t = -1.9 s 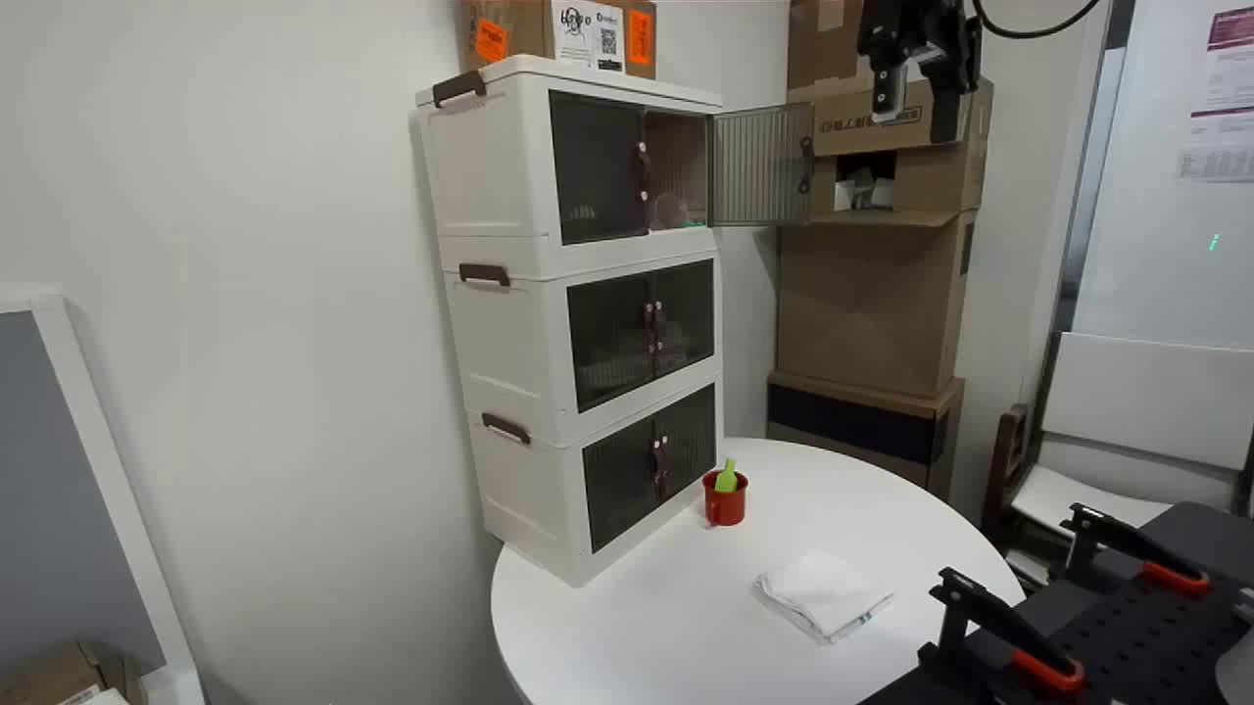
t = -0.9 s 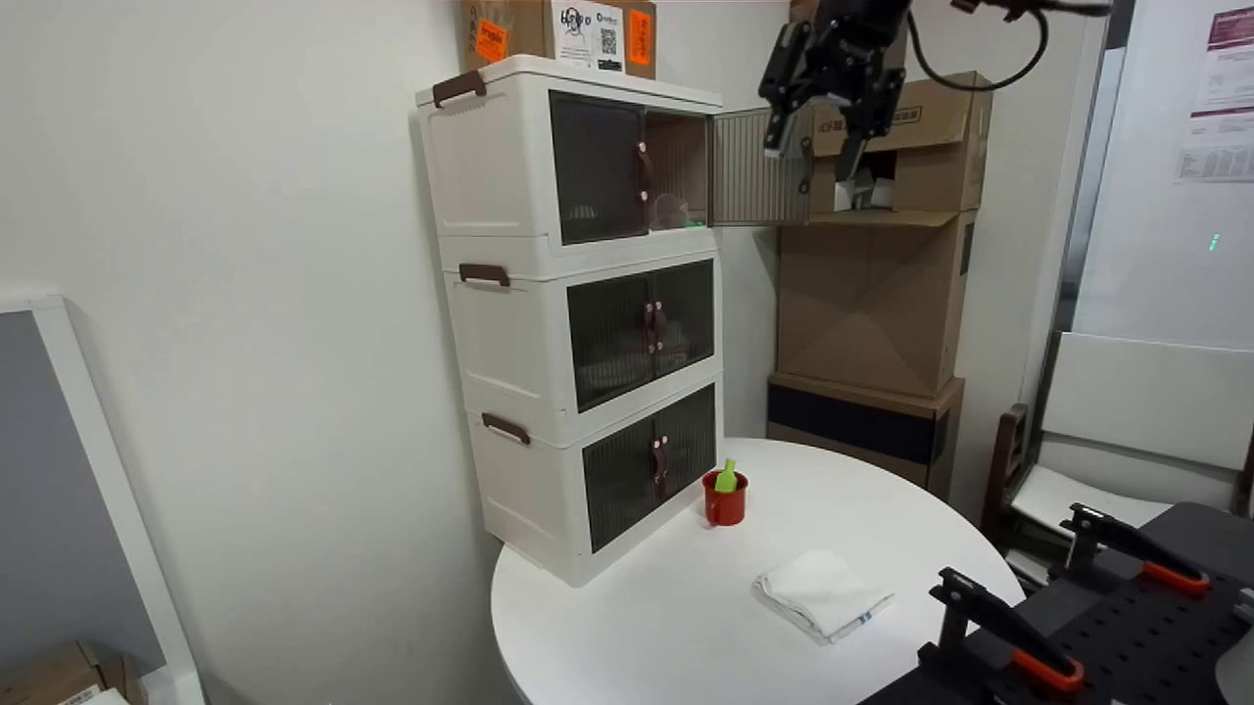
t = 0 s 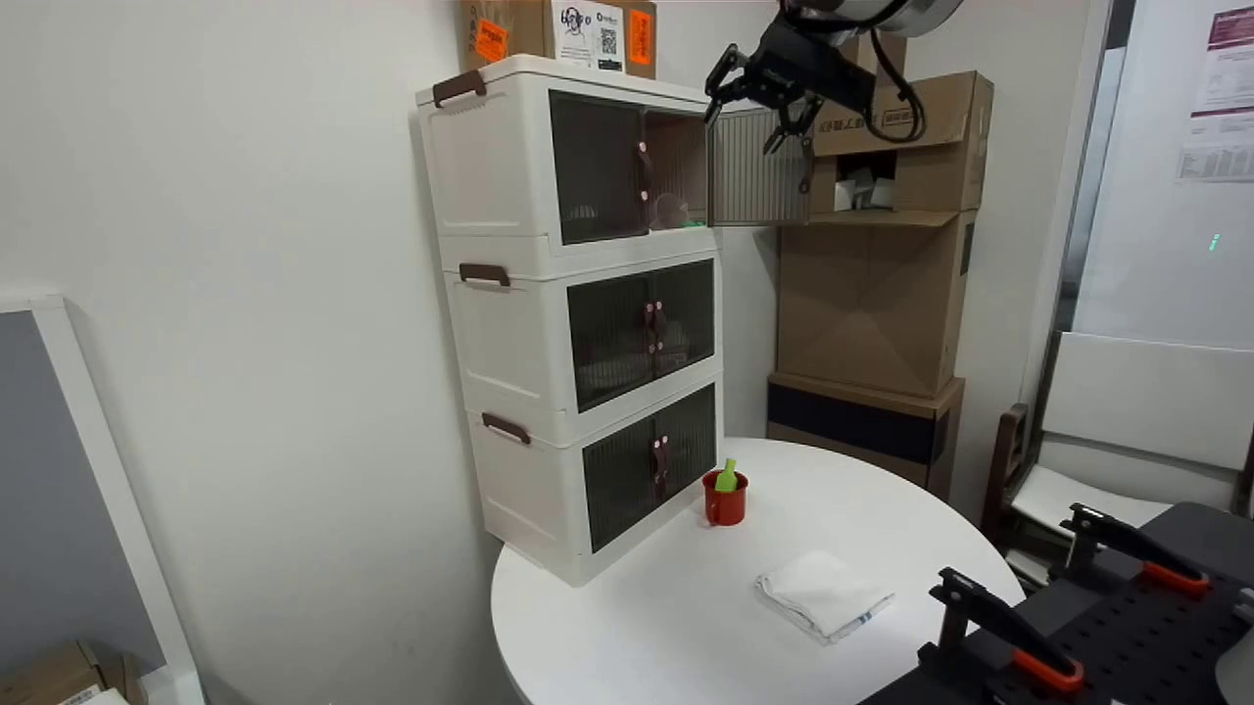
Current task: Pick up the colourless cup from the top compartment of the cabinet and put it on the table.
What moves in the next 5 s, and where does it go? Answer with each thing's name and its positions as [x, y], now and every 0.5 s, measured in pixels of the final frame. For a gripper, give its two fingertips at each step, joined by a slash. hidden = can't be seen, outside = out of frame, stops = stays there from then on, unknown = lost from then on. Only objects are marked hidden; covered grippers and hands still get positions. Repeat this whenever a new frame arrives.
colourless plastic cup: [670, 213] [670, 213] [670, 213] [670, 213] [670, 213] [670, 213] [670, 213] [670, 213] [668, 206] [681, 171] [704, 164]
gripper: [759, 150]/[706, 127] [745, 162]/[696, 138] [735, 177]/[691, 151] [721, 188]/[680, 163] [696, 192]/[658, 164] [678, 202]/[642, 173] [674, 212]/[644, 189] [652, 209]/[642, 203] [630, 191]/[629, 190] [651, 158]/[650, 157] [677, 146]/[676, 145]

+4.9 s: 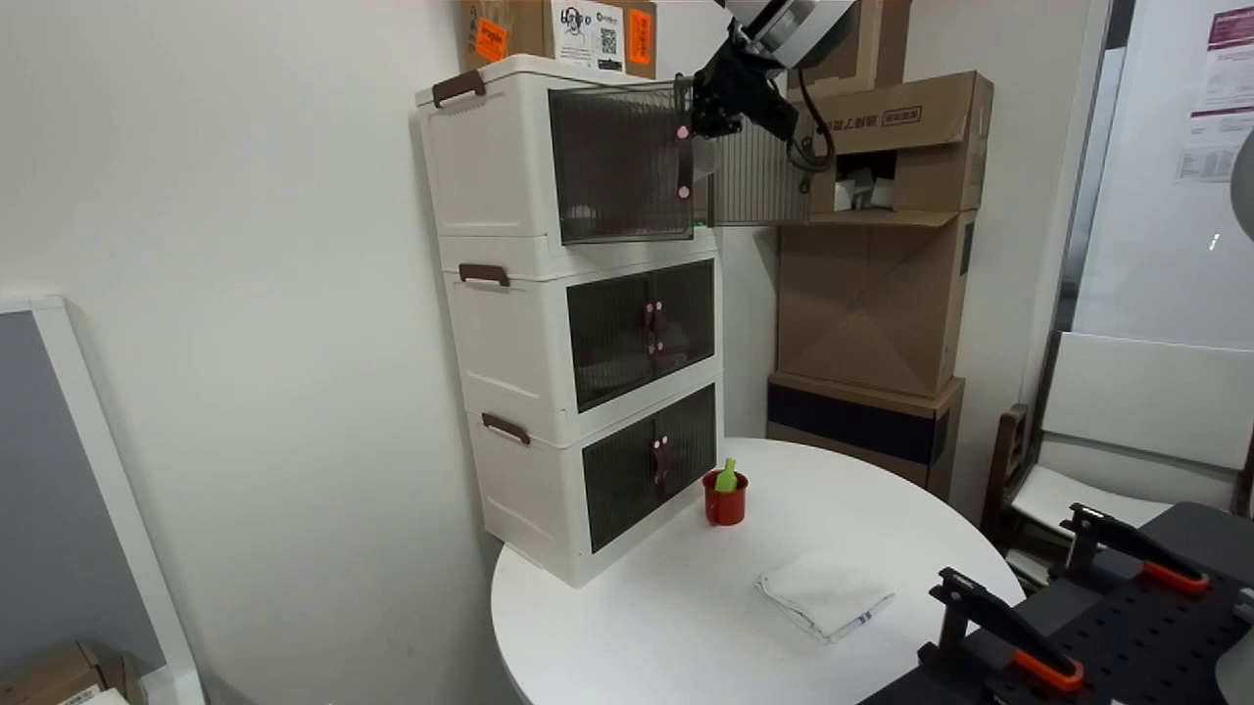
colourless plastic cup: [699, 157] [734, 215] [809, 324] [849, 410] [843, 425] [842, 435] [852, 461] [856, 493] [862, 515] stops
gripper: [673, 144]/[672, 144] [720, 193]/[719, 192] [796, 305]/[795, 305] [833, 401]/[832, 401] [817, 413]/[816, 413] [829, 409]/[828, 409] [838, 451]/[837, 451] [838, 483]/[836, 483] [848, 503]/[846, 503] [861, 494]/[837, 499] [834, 423]/[795, 427]

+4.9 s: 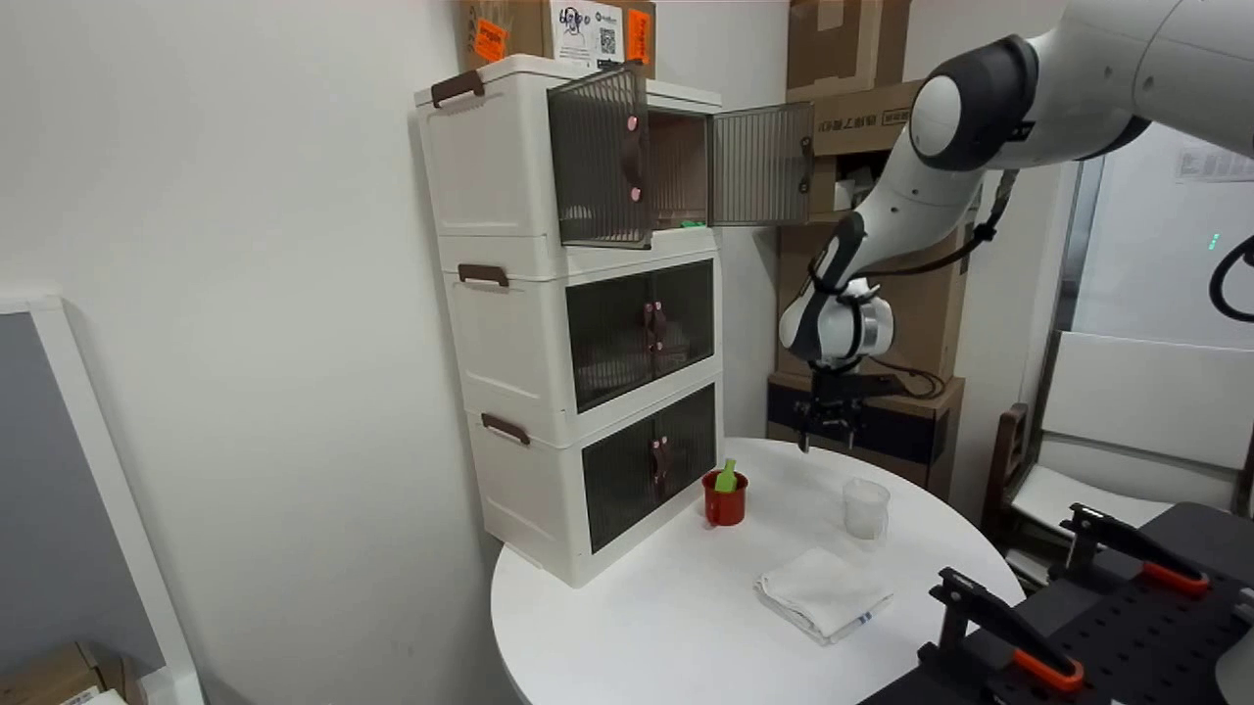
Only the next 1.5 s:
gripper: [845, 447]/[807, 452] [808, 368]/[772, 363] [814, 276]/[781, 262] [819, 177]/[787, 161]

